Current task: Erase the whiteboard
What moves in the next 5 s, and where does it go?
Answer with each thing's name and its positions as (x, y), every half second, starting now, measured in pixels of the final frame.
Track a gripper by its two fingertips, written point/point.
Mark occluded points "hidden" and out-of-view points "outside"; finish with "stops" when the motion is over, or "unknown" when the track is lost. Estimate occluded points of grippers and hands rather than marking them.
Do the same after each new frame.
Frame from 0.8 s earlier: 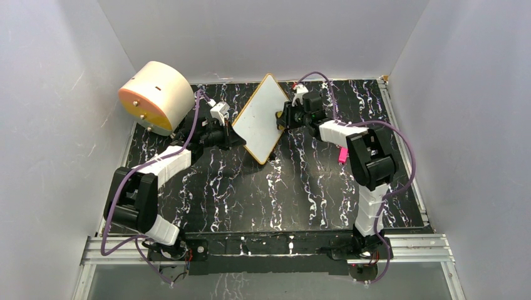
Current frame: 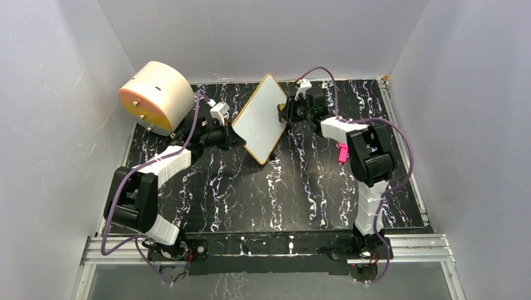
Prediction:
yellow eraser: (282, 112) (282, 119) (282, 116) (292, 107) (281, 122) (267, 140) (263, 155) (293, 136) (312, 154) (316, 166) (315, 168)
robot's left gripper: (245, 142)/(245, 142) (245, 142)/(245, 142) (246, 142)/(246, 142) (246, 142)/(246, 142) (246, 142)/(246, 142) (246, 142)/(246, 142) (245, 145)/(249, 146) (235, 130)/(247, 134) (198, 134)/(219, 134) (191, 137)/(214, 135) (184, 130)/(208, 130)
robot's right gripper: (279, 113)/(283, 113) (280, 120)/(283, 119) (276, 123)/(280, 122) (290, 106)/(293, 106) (277, 121)/(281, 120) (262, 146)/(265, 144) (263, 154)/(266, 152) (299, 139)/(303, 139) (314, 157)/(319, 158) (313, 168)/(322, 168) (321, 154)/(338, 157)

